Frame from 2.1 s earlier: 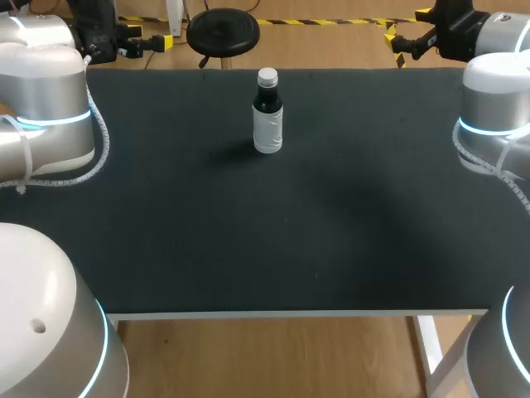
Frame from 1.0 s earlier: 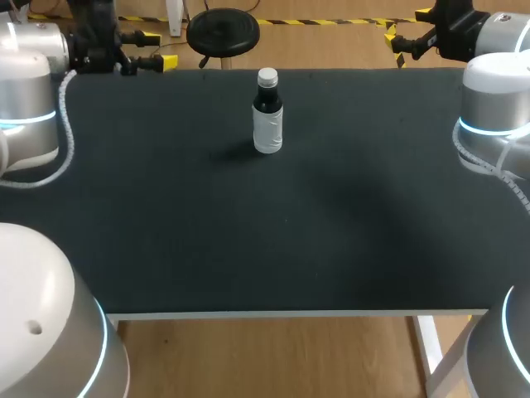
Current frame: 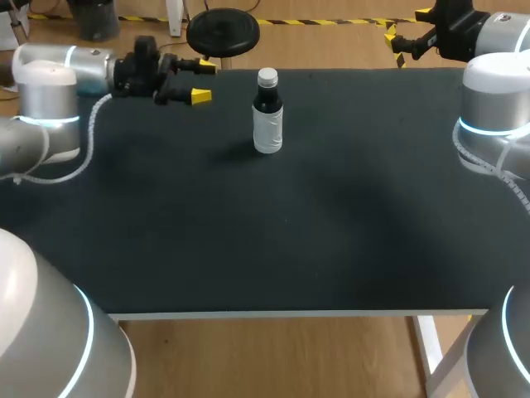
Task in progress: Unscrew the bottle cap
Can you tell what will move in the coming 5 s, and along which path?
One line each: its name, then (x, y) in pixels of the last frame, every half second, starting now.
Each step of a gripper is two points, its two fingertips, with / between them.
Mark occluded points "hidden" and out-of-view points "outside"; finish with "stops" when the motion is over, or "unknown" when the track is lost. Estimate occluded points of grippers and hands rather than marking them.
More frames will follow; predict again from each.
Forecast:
robot's left gripper: (216, 68)/(211, 91) (237, 72)/(230, 95) (254, 74)/(246, 96) (269, 75)/(260, 97) (277, 77)/(266, 98) (283, 77)/(271, 98) (283, 80)/(272, 98) (279, 84)/(273, 94) (273, 80)/(267, 90) stops

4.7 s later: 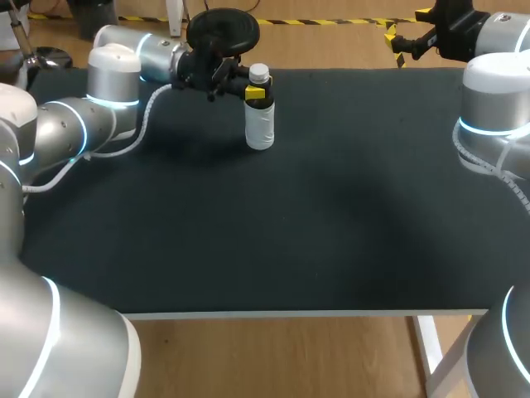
robot's right gripper: (385, 37)/(412, 16) (385, 37)/(412, 16) (365, 36)/(390, 15) (313, 55)/(338, 36) (261, 68)/(285, 48) (244, 73)/(269, 55) (239, 78)/(264, 60) (236, 75)/(260, 60) (244, 69)/(256, 62) (243, 70)/(253, 64) (249, 70)/(254, 63)

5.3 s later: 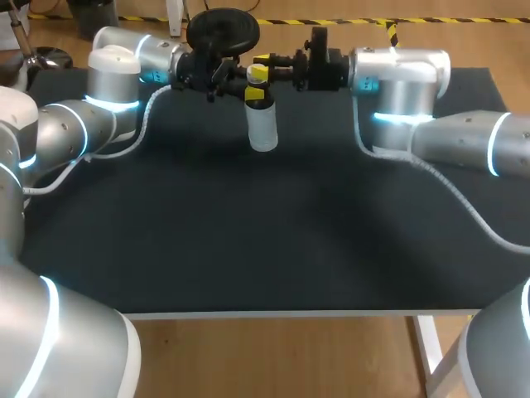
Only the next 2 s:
white bottle cap: (257, 73) (258, 73) (260, 69) (284, 75) (373, 165)
robot's right gripper: (249, 70)/(250, 62) (253, 70)/(250, 63) (257, 68)/(251, 61) (264, 49)/(258, 42) (306, 55)/(306, 55)

